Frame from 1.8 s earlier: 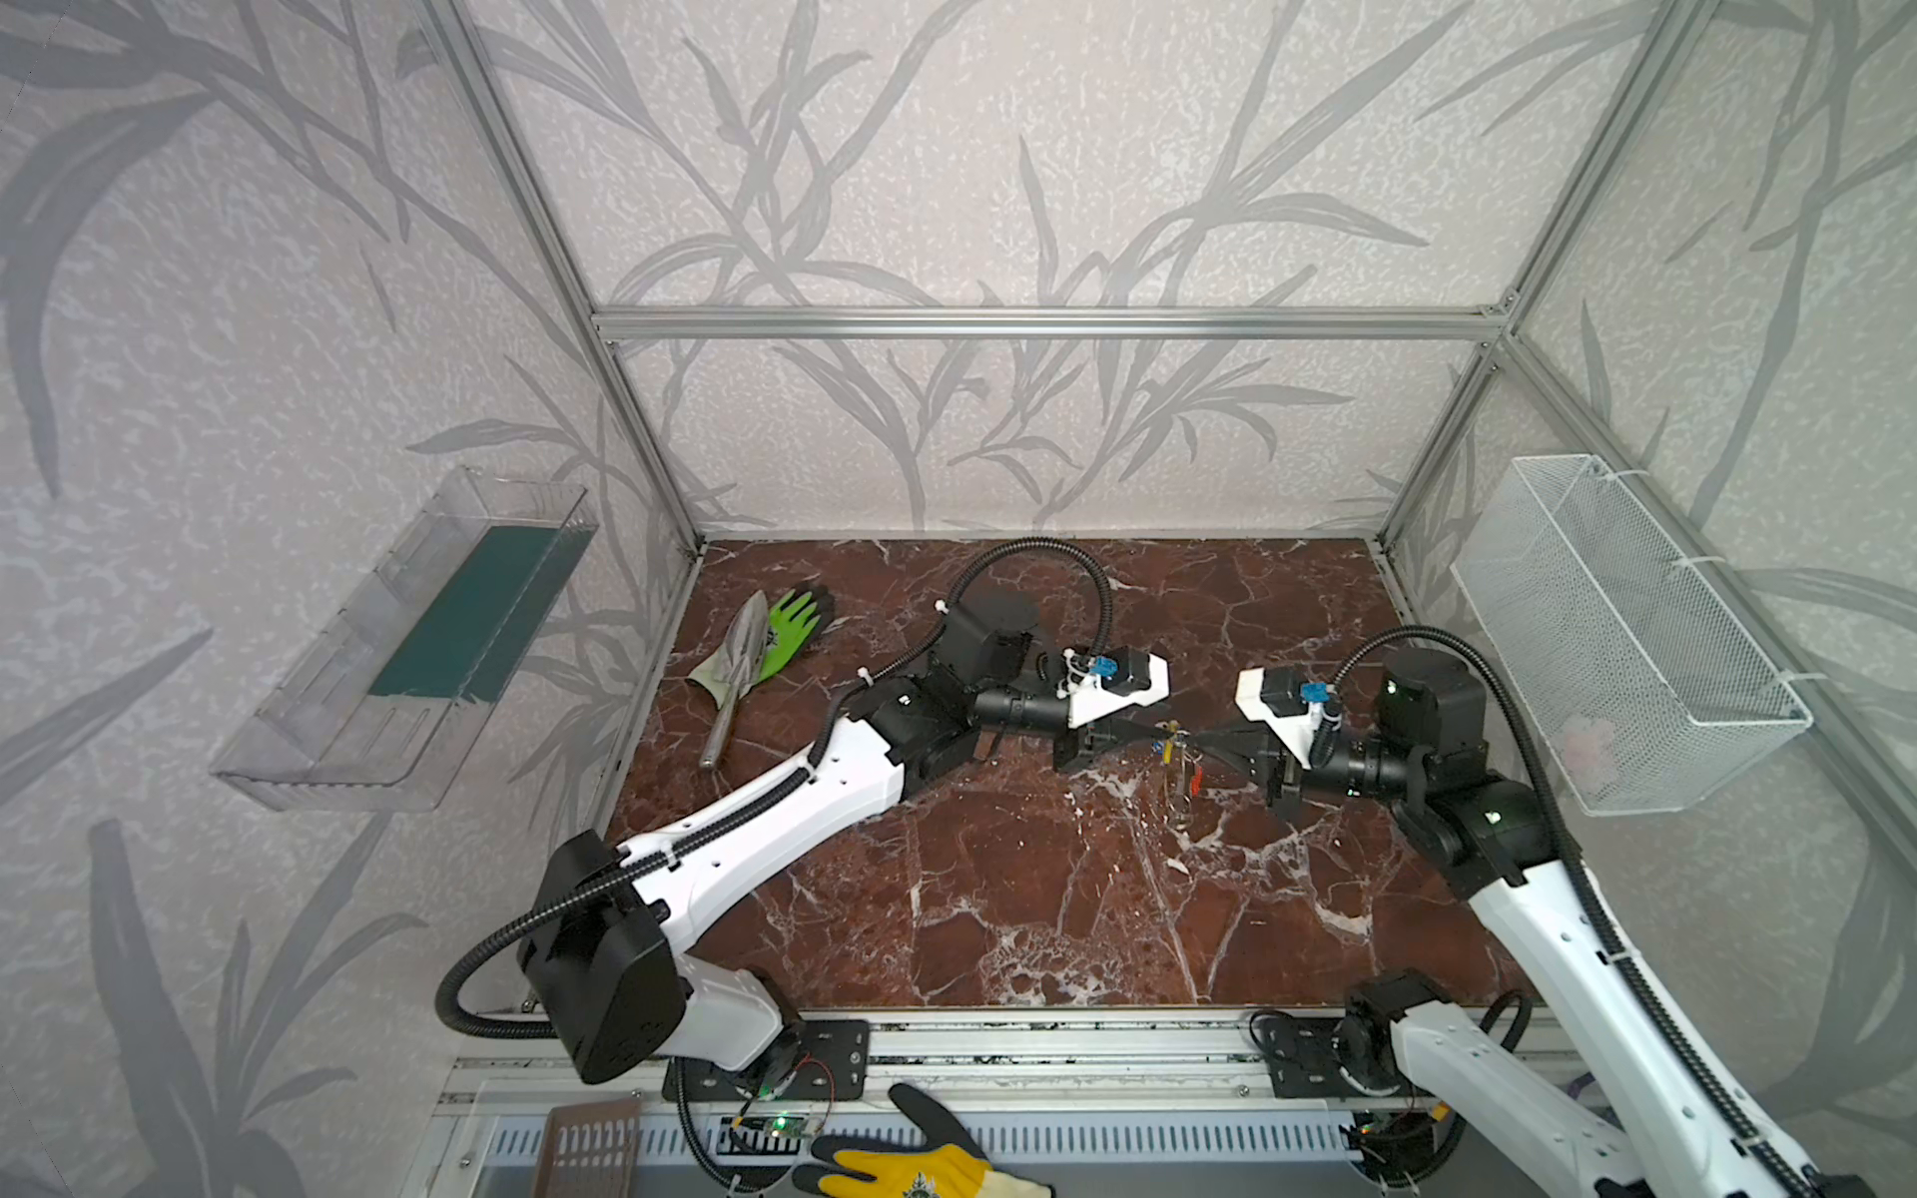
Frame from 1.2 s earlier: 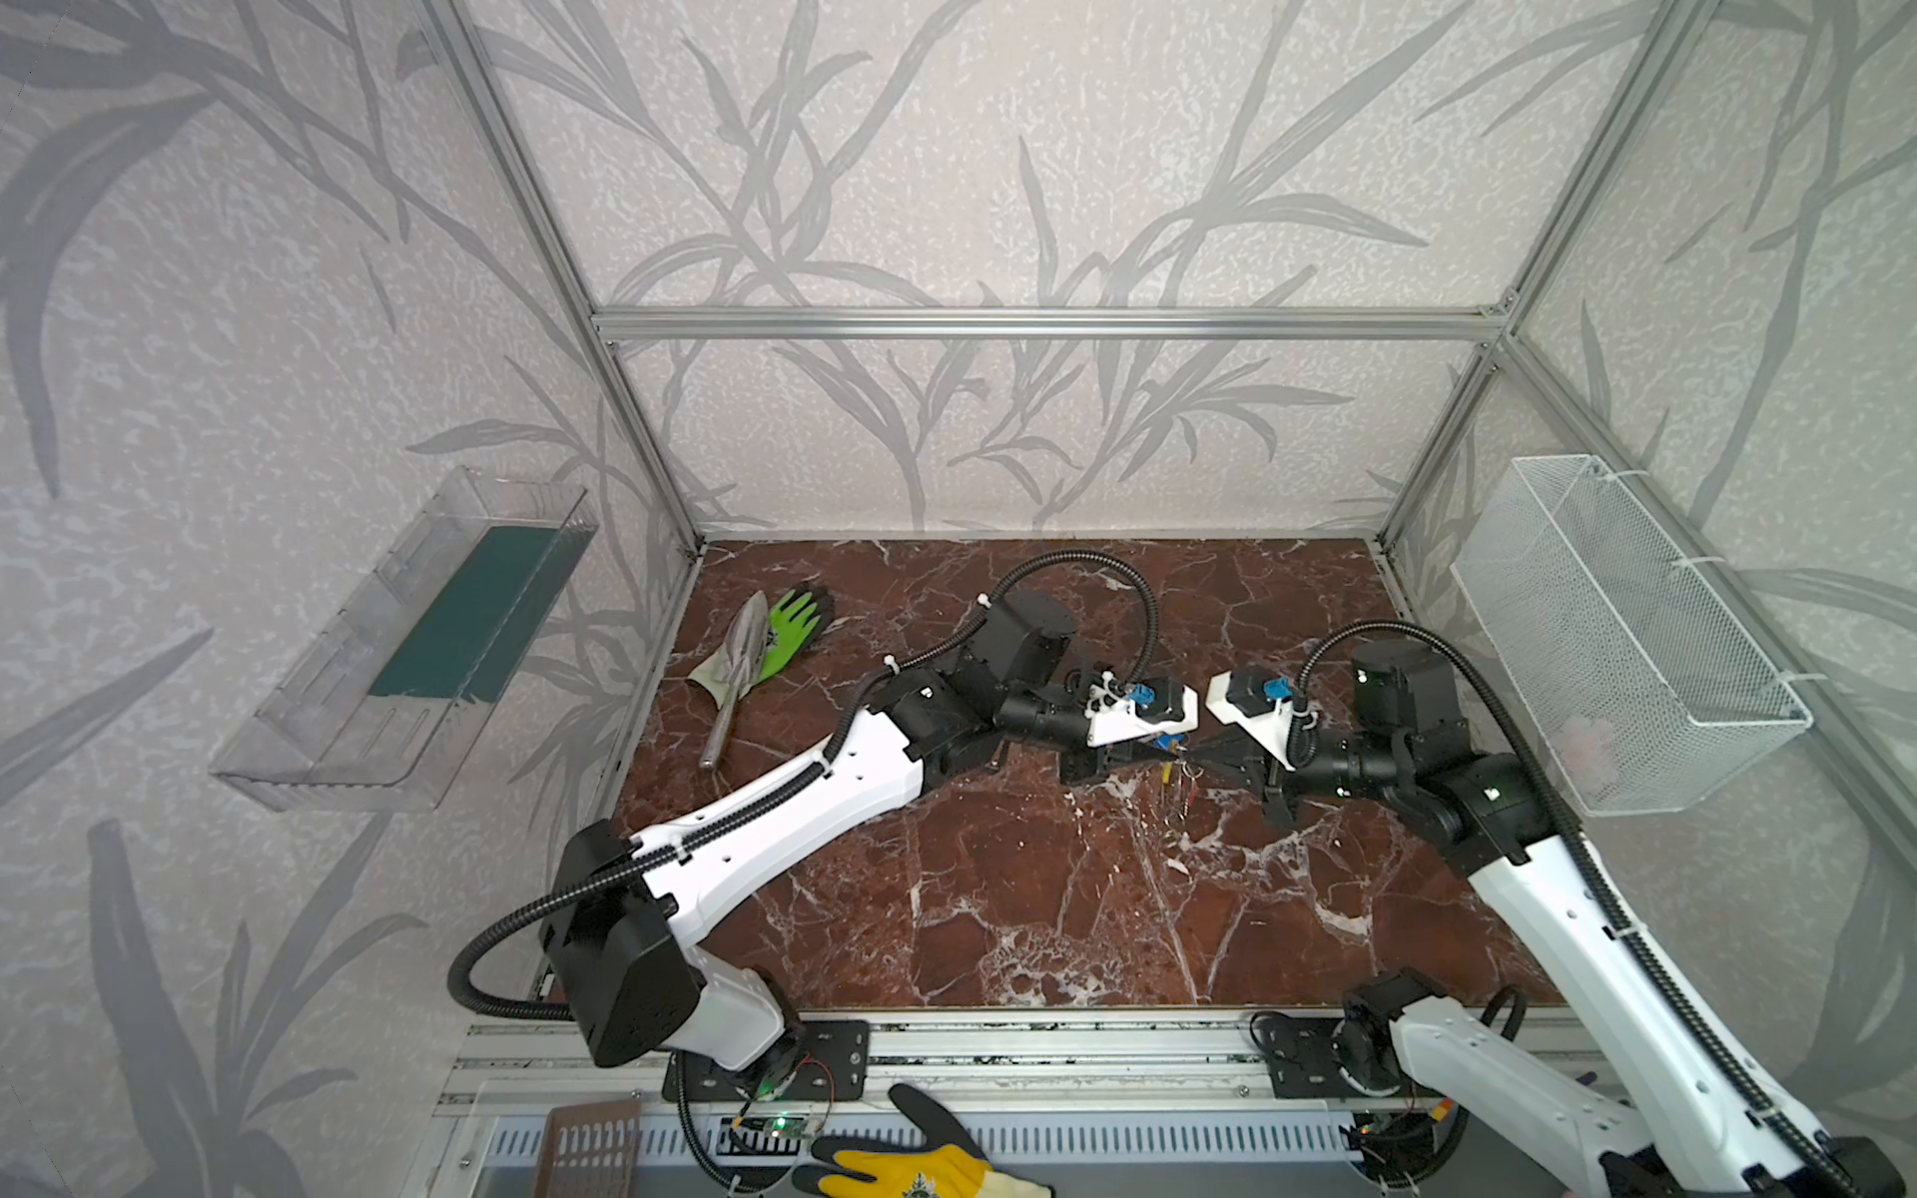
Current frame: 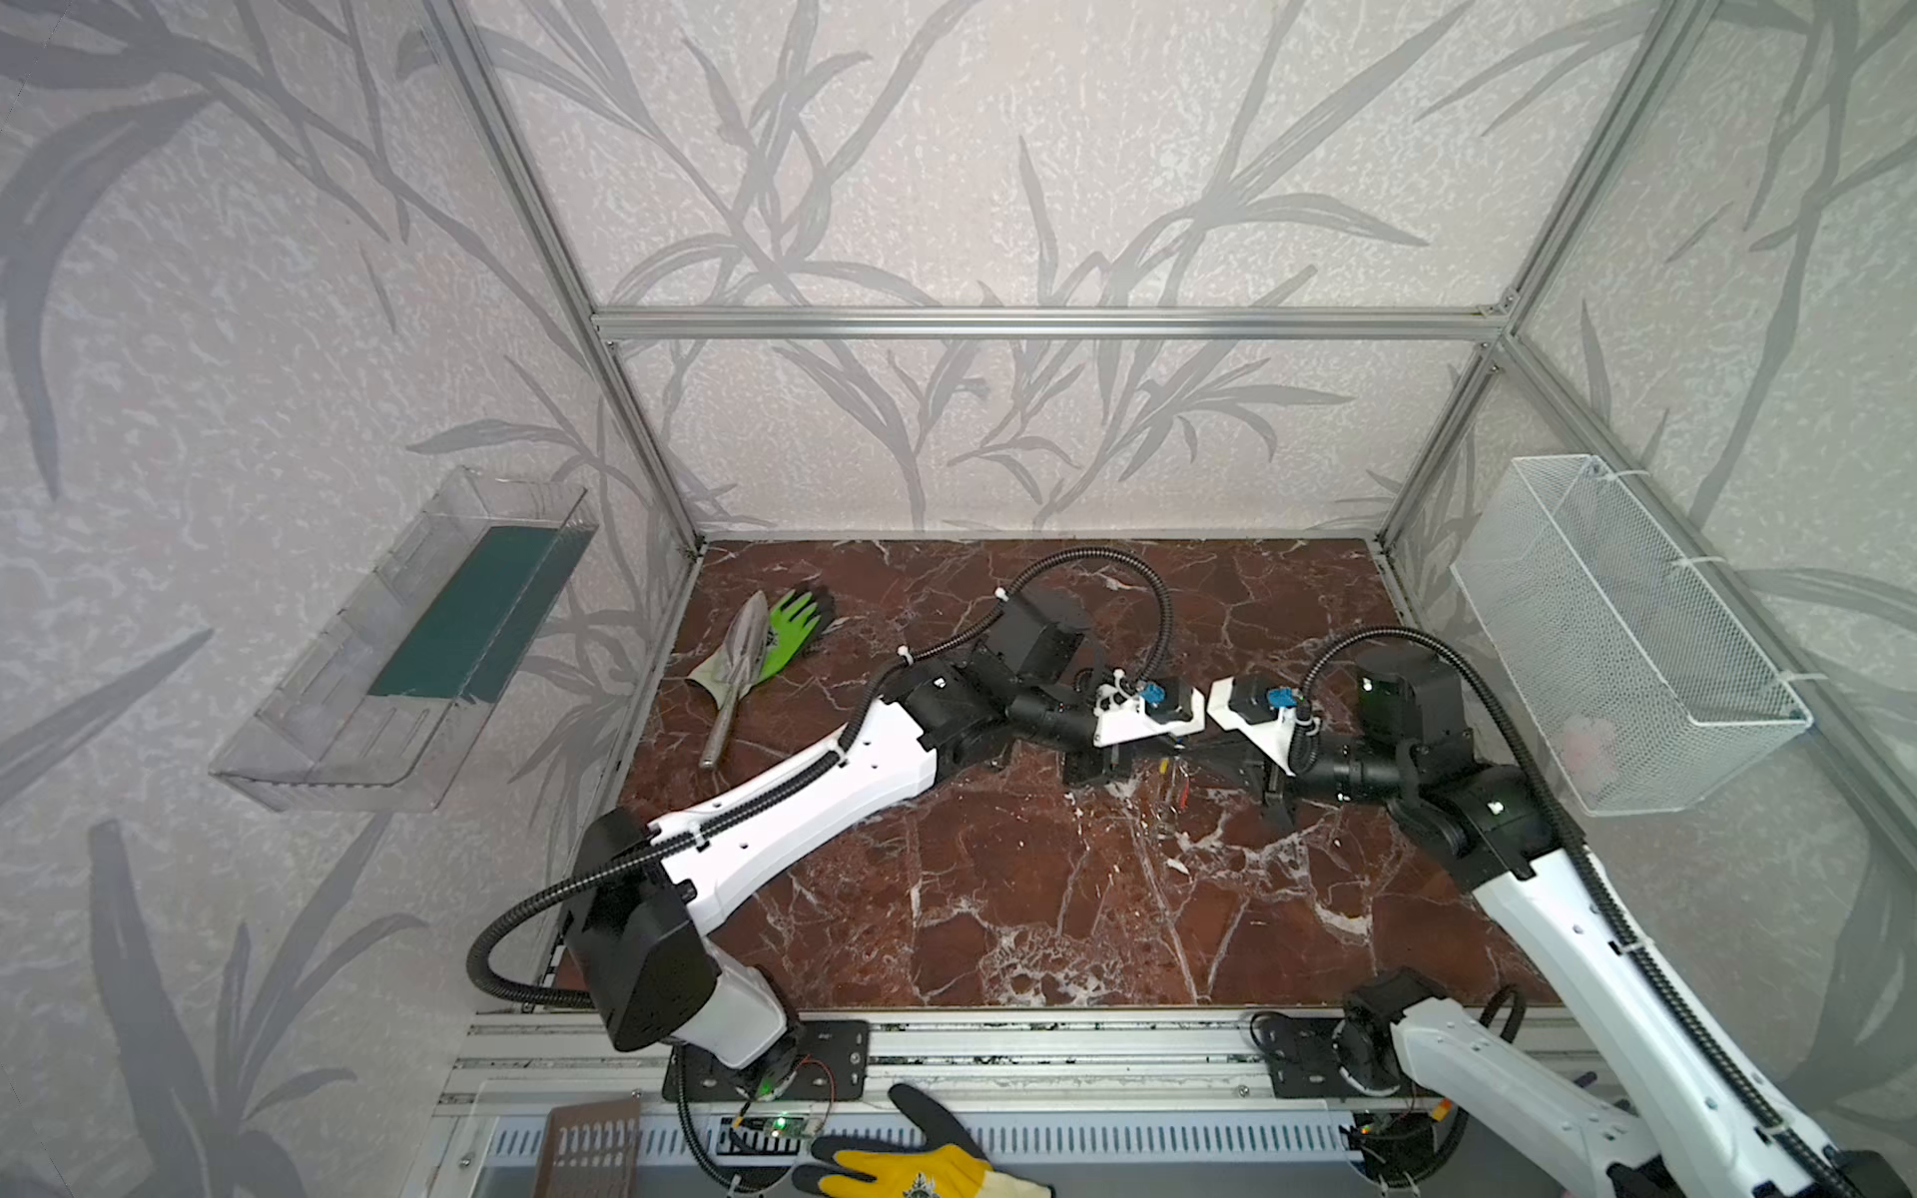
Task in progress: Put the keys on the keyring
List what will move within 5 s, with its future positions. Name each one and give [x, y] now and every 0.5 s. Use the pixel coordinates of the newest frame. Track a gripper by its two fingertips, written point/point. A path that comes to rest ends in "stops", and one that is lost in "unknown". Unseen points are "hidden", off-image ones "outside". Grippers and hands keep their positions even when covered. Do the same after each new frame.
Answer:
metal keyring with yellow sleeve: [1171, 770] [1183, 743] [1185, 736] [1186, 731] [1186, 730] [1185, 734] [1196, 731] [1200, 733] [1188, 737] stops
left gripper: [1180, 740]/[1180, 749] [1183, 713]/[1183, 722] [1185, 702]/[1185, 711] [1187, 695]/[1187, 704] [1189, 695]/[1189, 704] [1191, 699]/[1191, 708] [1195, 696]/[1195, 705] [1196, 695]/[1196, 704] [1193, 699]/[1193, 708] [1189, 707]/[1189, 716] [1186, 714]/[1186, 723]
right gripper: [1180, 746]/[1180, 755] [1195, 758]/[1201, 779] [1195, 734]/[1197, 751] [1198, 720]/[1198, 733] [1199, 716]/[1199, 728] [1192, 720]/[1192, 732] [1204, 720]/[1199, 738] [1217, 714]/[1208, 734] [1207, 707]/[1204, 723] stops

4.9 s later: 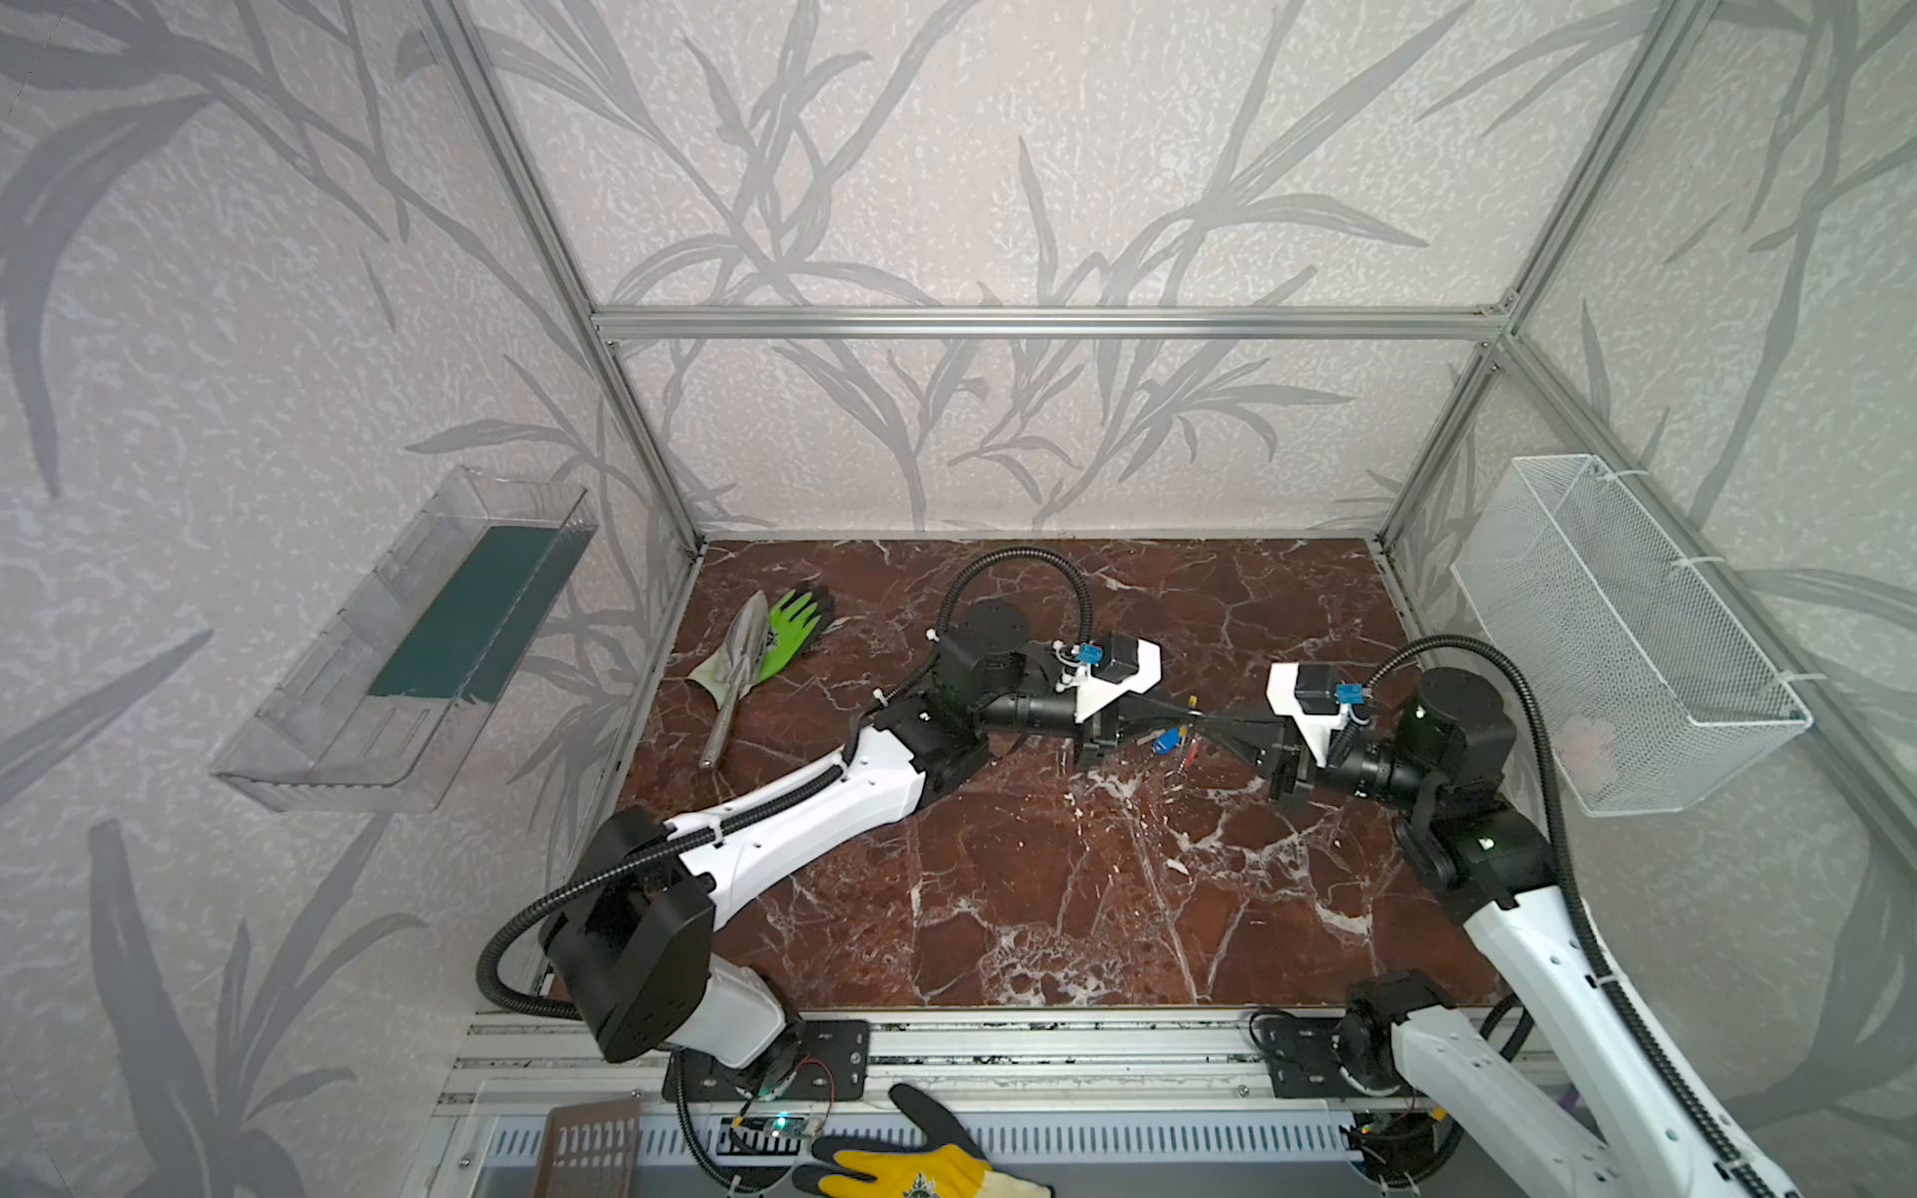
red-headed key: [1189, 755] hidden [1192, 803] hidden [1186, 785] [1191, 785] [1195, 785] hidden hidden hidden hidden
left gripper: [1186, 710]/[1186, 719] [1184, 732]/[1184, 741] [1178, 746]/[1178, 755] [1177, 752]/[1177, 761] [1183, 752]/[1183, 761] [1185, 750]/[1185, 759] [1187, 749]/[1187, 758] [1188, 737]/[1188, 746] [1188, 709]/[1188, 718] [1192, 683]/[1192, 692] [1196, 676]/[1196, 685]
right gripper: [1198, 713]/[1198, 722] [1198, 730]/[1198, 739] [1189, 748]/[1189, 757] [1183, 752]/[1183, 761] [1183, 752]/[1183, 761] [1187, 753]/[1187, 762] [1191, 756]/[1191, 765] [1203, 759]/[1207, 773] [1215, 745]/[1220, 765] [1213, 707]/[1207, 725] [1212, 705]/[1207, 721]

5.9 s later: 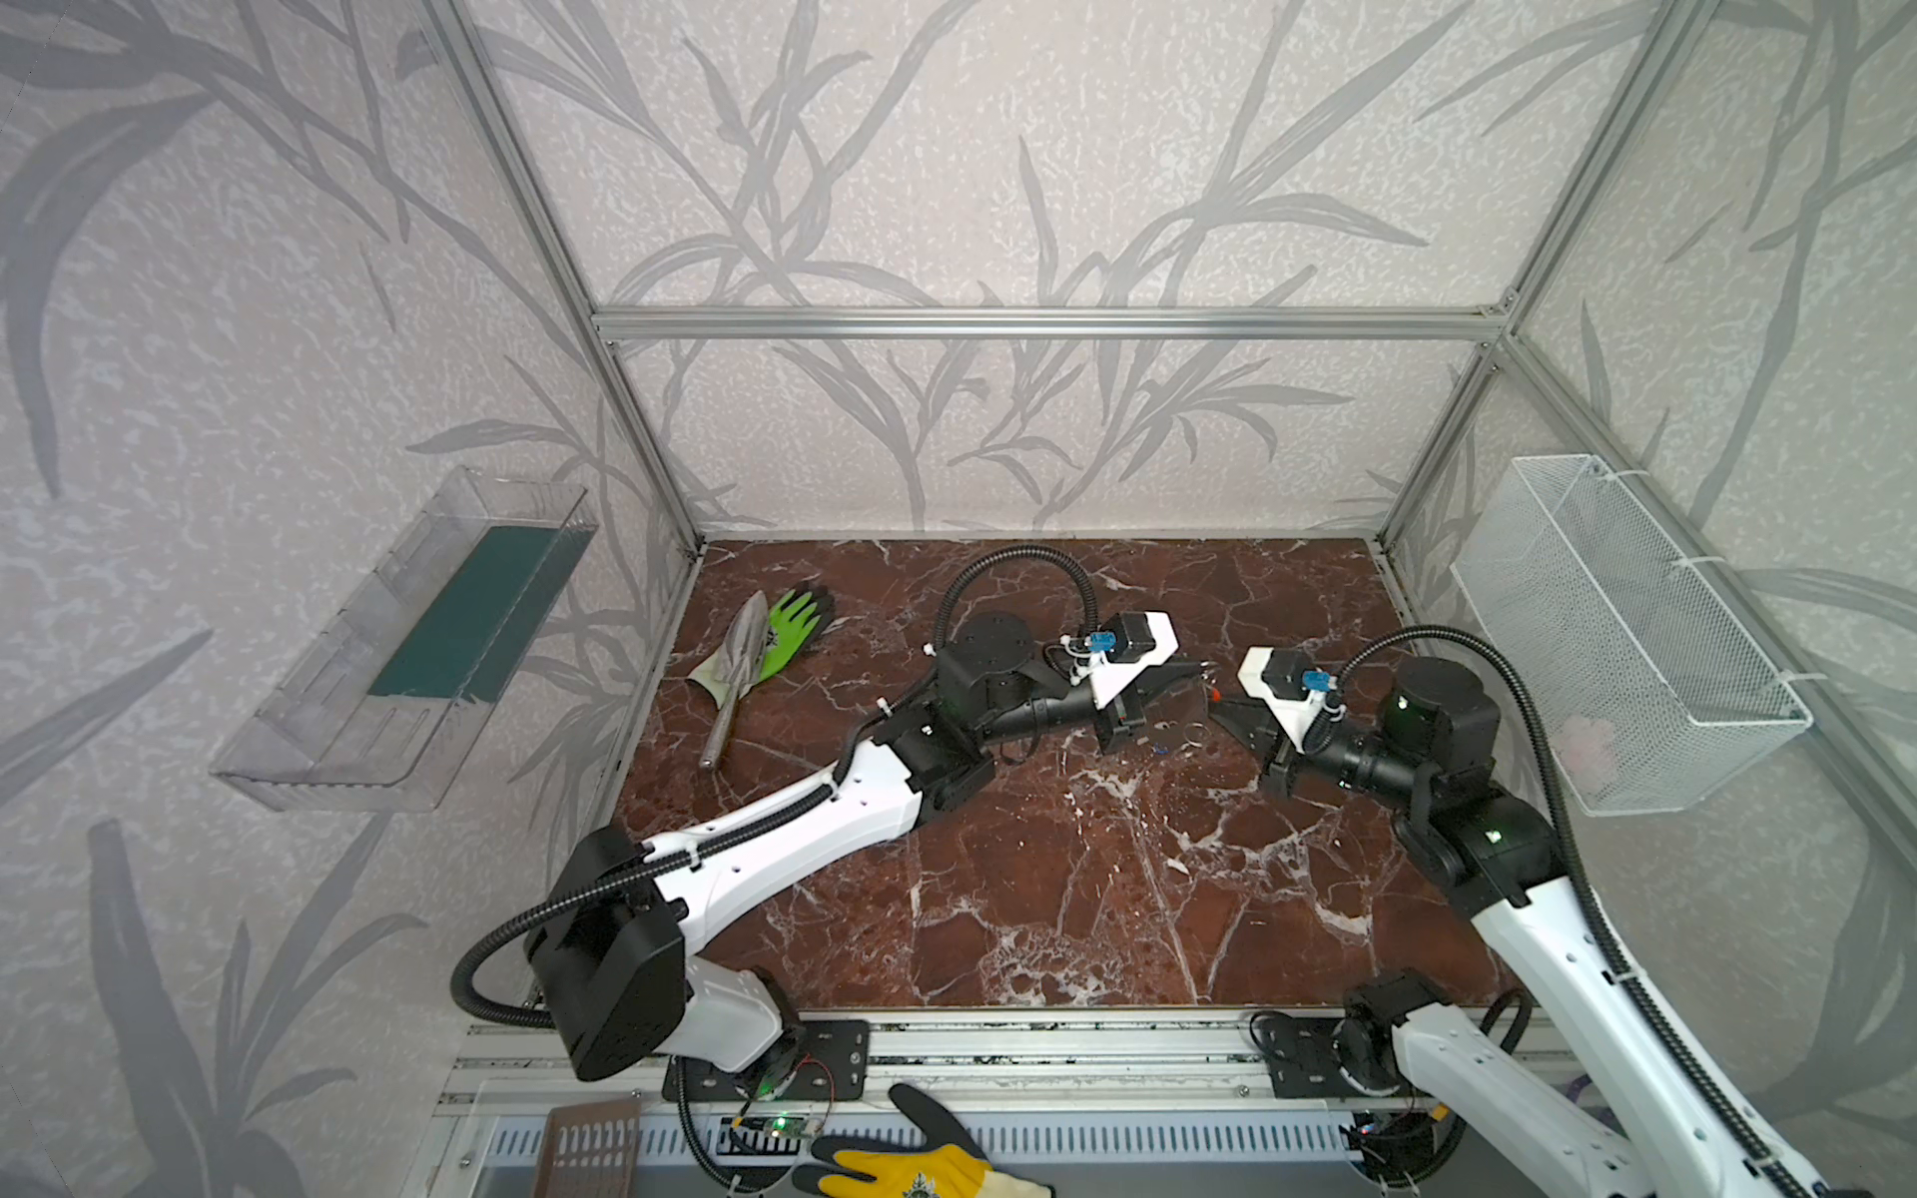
metal keyring with yellow sleeve: [1201, 707] [1199, 712] [1196, 718] [1187, 722] [1189, 719] [1188, 722] [1185, 738] [1180, 765] [1180, 764] [1180, 767] [1192, 756]
red-headed key: hidden hidden [1189, 743] [1186, 724] [1186, 728] hidden hidden hidden [1189, 779] [1178, 784] hidden
left gripper: [1204, 665]/[1204, 674] [1200, 671]/[1200, 680] [1196, 678]/[1196, 687] [1195, 685]/[1195, 694] [1194, 690]/[1194, 699] [1192, 694]/[1192, 703] [1191, 710]/[1191, 719] [1187, 741]/[1187, 750] stops
right gripper: [1210, 701]/[1207, 713] [1222, 697]/[1214, 714] [1237, 693]/[1223, 716] [1225, 687]/[1213, 707] [1210, 690]/[1205, 706] [1202, 694]/[1202, 706] [1204, 708]/[1204, 720] [1204, 735]/[1204, 744] stops

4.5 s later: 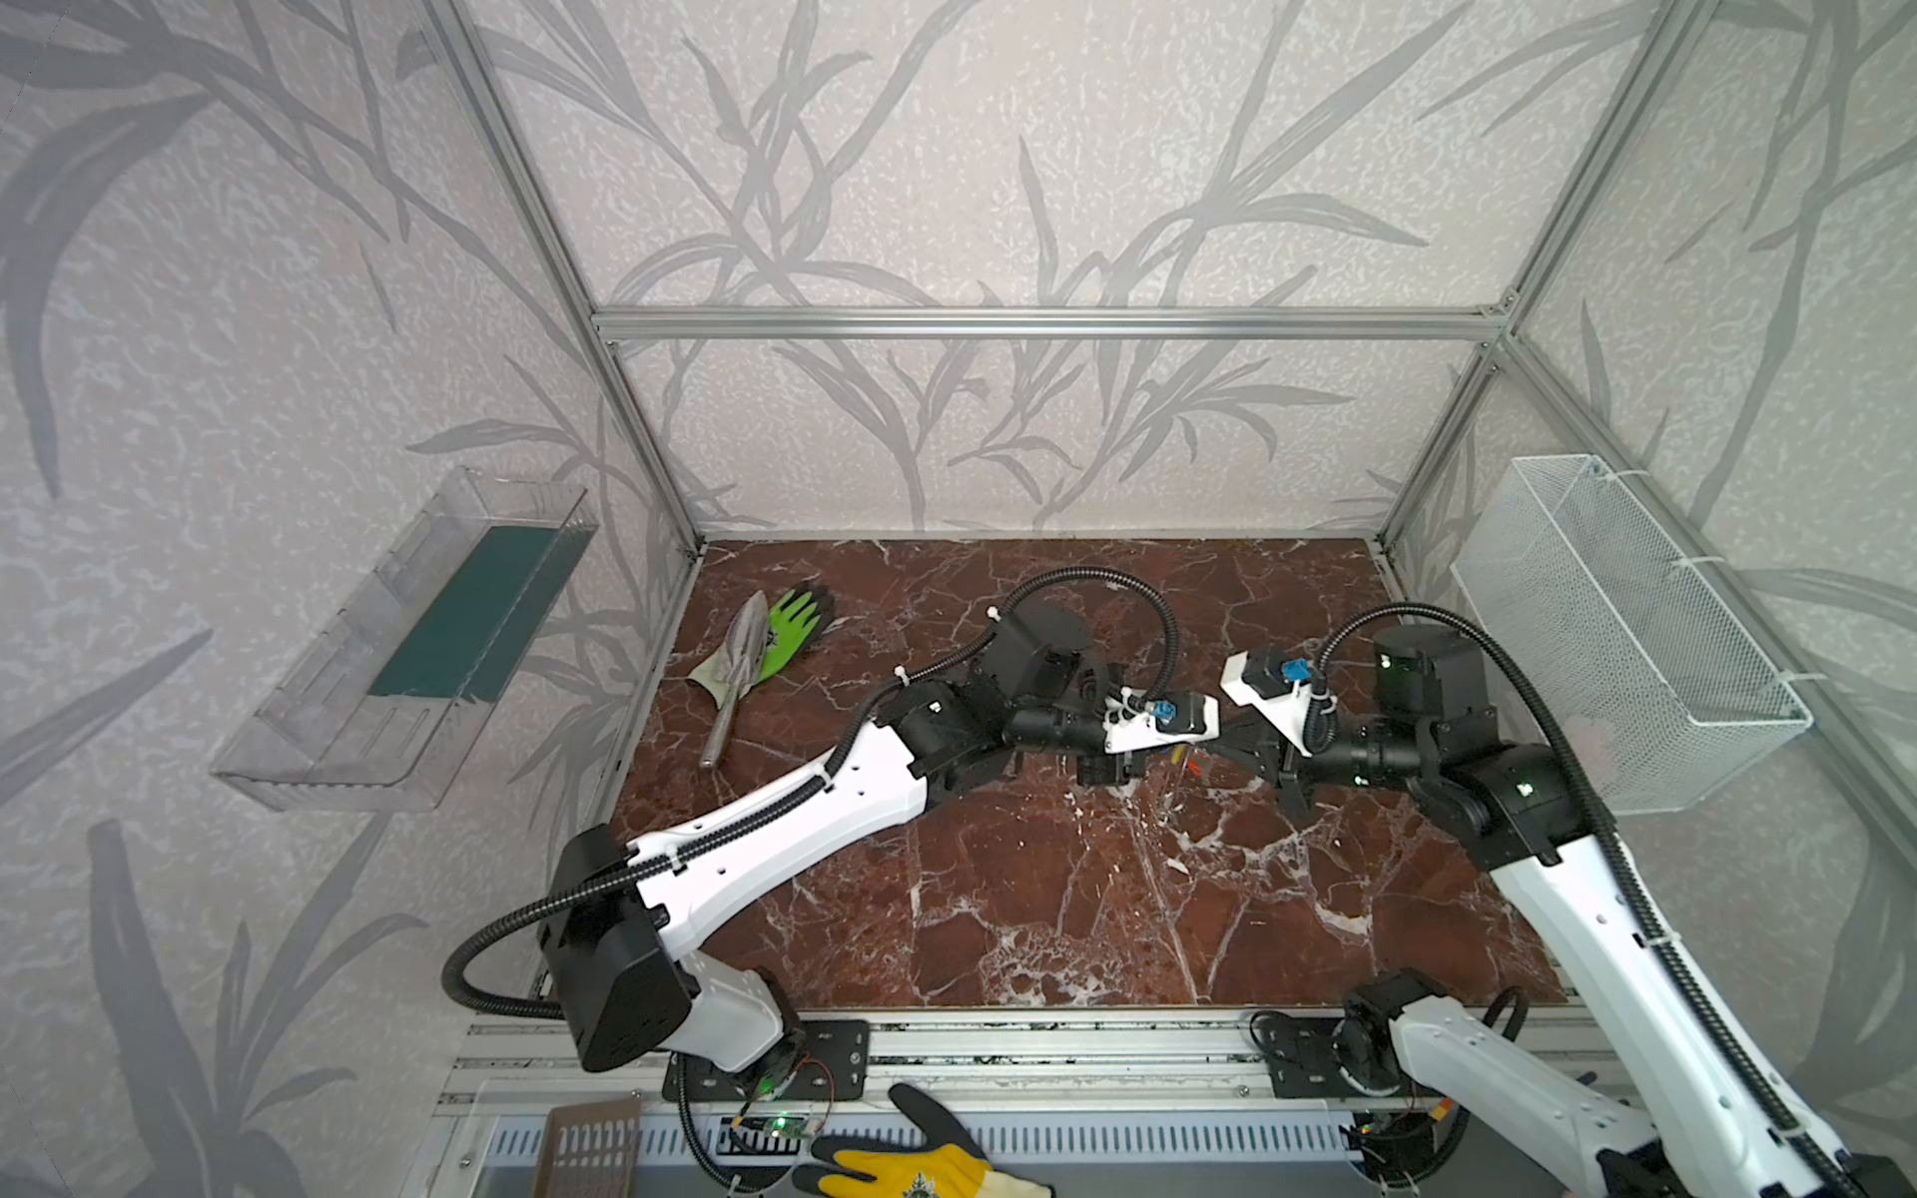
metal keyring with yellow sleeve: [1180, 767] [1193, 754] [1212, 735] [1208, 728] [1204, 722] [1200, 725] [1197, 726] [1194, 731] [1193, 738] [1173, 743] [1152, 741]
red-headed key: [1177, 785] hidden [1198, 746] hidden hidden hidden hidden hidden hidden hidden hidden
left gripper: [1189, 740]/[1189, 749] [1194, 728]/[1194, 737] [1198, 710]/[1198, 719] [1198, 701]/[1198, 710] [1198, 692]/[1198, 701] [1200, 692]/[1200, 701] [1203, 692]/[1203, 701] [1200, 697]/[1200, 706] [1192, 709]/[1192, 718] [1175, 709]/[1175, 719] [1100, 703]/[1107, 715]
right gripper: [1201, 740]/[1201, 749] [1207, 735]/[1205, 747] [1229, 728]/[1220, 746] [1219, 719]/[1212, 737] [1210, 710]/[1204, 728] [1211, 710]/[1211, 731] [1210, 707]/[1213, 731] [1209, 711]/[1211, 729] [1212, 719]/[1213, 733] [1201, 729]/[1201, 741] [1152, 744]/[1152, 753]

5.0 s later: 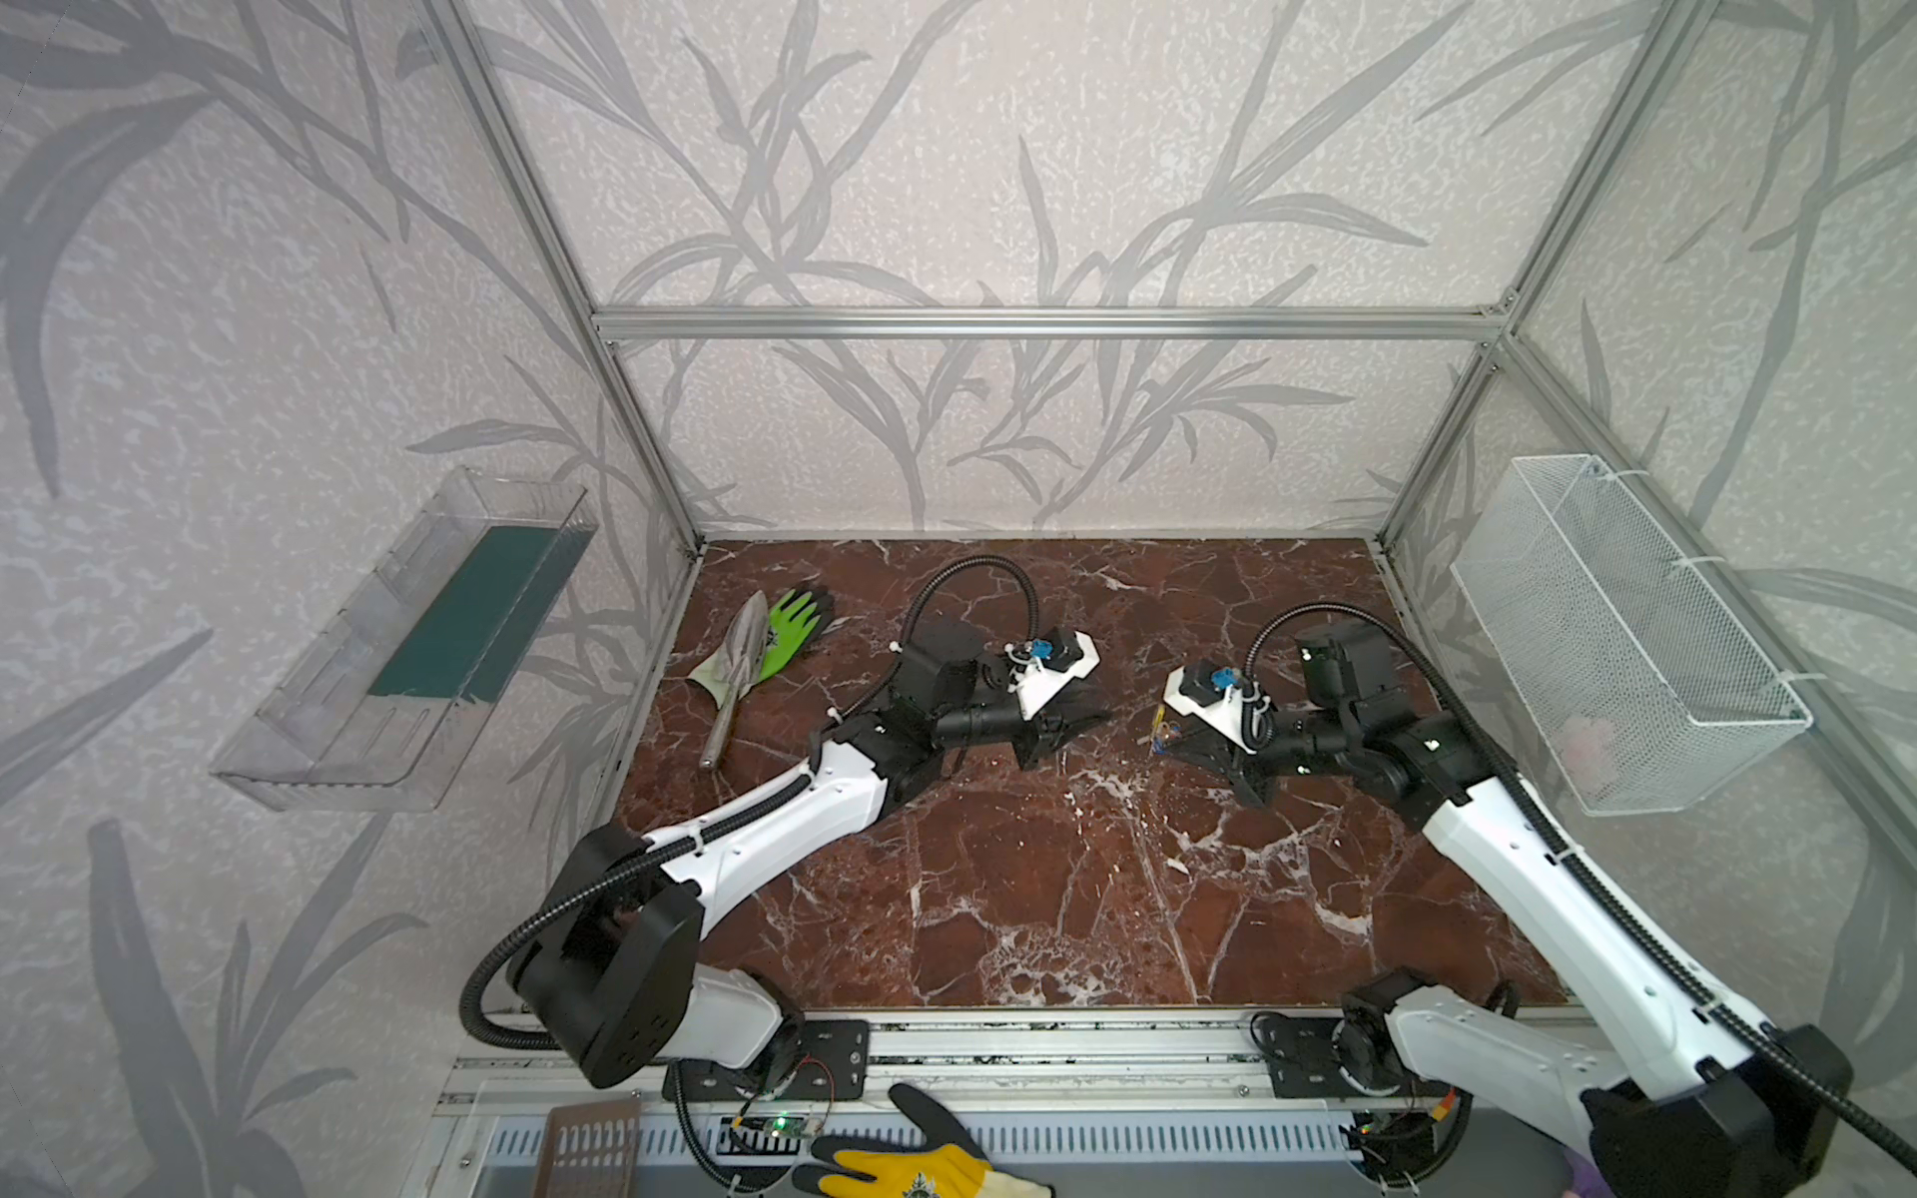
metal keyring with yellow sleeve: [1156, 740] [1102, 755] [1063, 788] [1045, 830] [1054, 857] [1054, 857] [1054, 857] [1054, 857] [1054, 857] [1060, 855] [1071, 852]
left gripper: [1105, 704]/[1111, 716] [1033, 689]/[1045, 698] [986, 659]/[997, 668] [995, 674]/[1006, 683] [997, 695]/[1009, 704] [1015, 782]/[1026, 791] [1037, 875]/[1046, 884] [1043, 906]/[1052, 915] [1047, 903]/[1053, 912] [1047, 897]/[1053, 905] [1054, 868]/[1058, 875]
right gripper: [1156, 743]/[1156, 752] [1093, 764]/[1096, 773] [1057, 755]/[1060, 764] [1105, 836]/[1111, 845] [1141, 854]/[1153, 863] [1154, 819]/[1166, 831] [1156, 799]/[1168, 811] stops

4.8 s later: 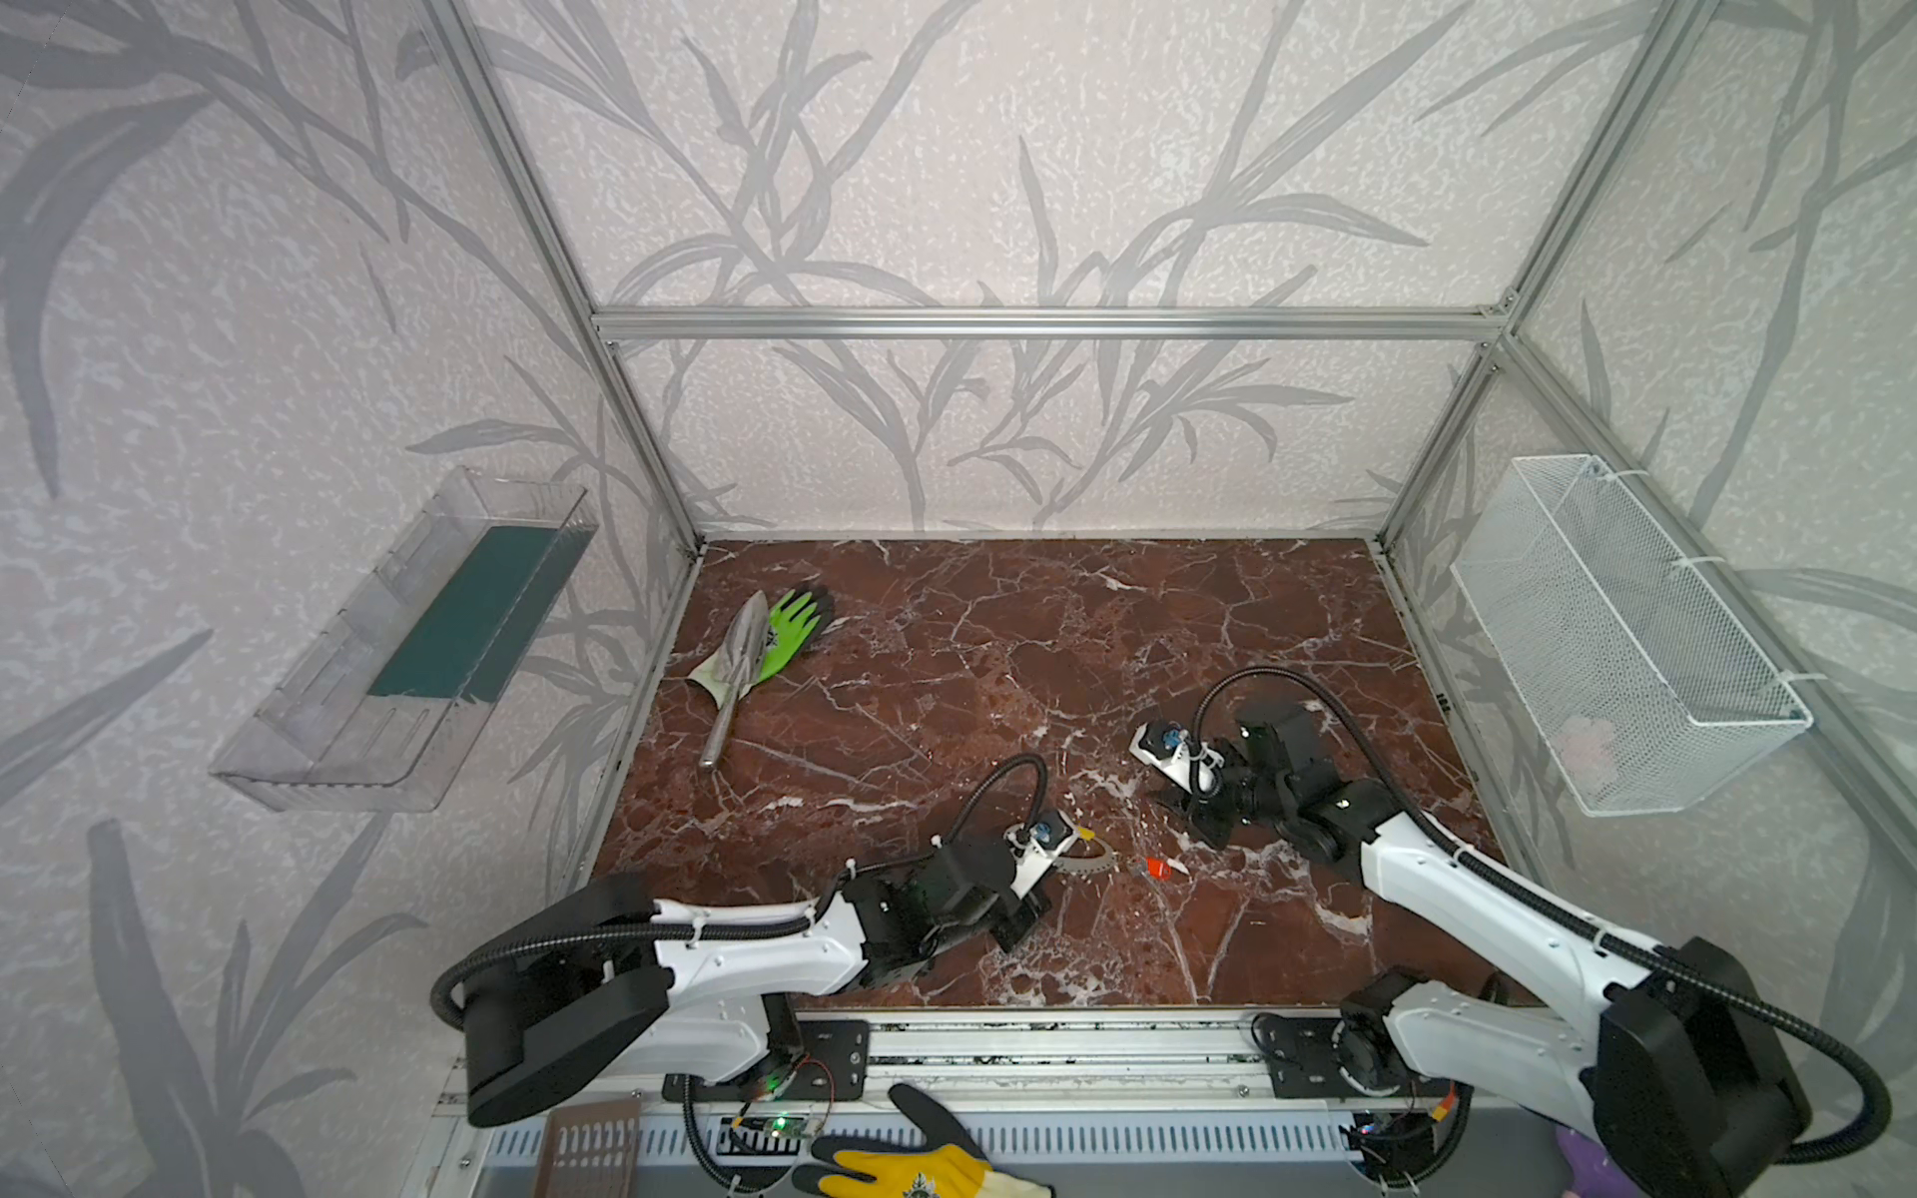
metal keyring with yellow sleeve: [1069, 854] [1072, 851] [1100, 788] [1095, 761] [1082, 742] [1070, 750] [1069, 759] [1069, 759] [1069, 758] [1068, 755] [1060, 743]
red-headed key: [1165, 869] [1063, 919] [1076, 822] [1076, 793] [1073, 782] [1068, 801] [1071, 813] [1072, 815] [1075, 820] [1077, 822] [1069, 803]
blue-headed key: hidden hidden [1168, 740] [1168, 740] [1168, 740] [1168, 740] [1168, 740] [1157, 755] [1148, 770] stops
left gripper: [1045, 890]/[1051, 896] [1066, 836]/[1069, 845] [1101, 741]/[1102, 750] [1109, 715]/[1109, 724] [1111, 706]/[1111, 715] [1089, 706]/[1089, 715] [1077, 709]/[1077, 718] stops
right gripper: [1156, 800]/[1168, 812] [1135, 785]/[1141, 800] [1153, 757]/[1156, 775] [1157, 742]/[1160, 759] [1159, 731]/[1162, 746] [1179, 723]/[1186, 738] [1173, 726]/[1182, 735] [1153, 741]/[1162, 745] [1143, 755]/[1152, 758] [1140, 765]/[1149, 768] [1136, 769]/[1145, 772]

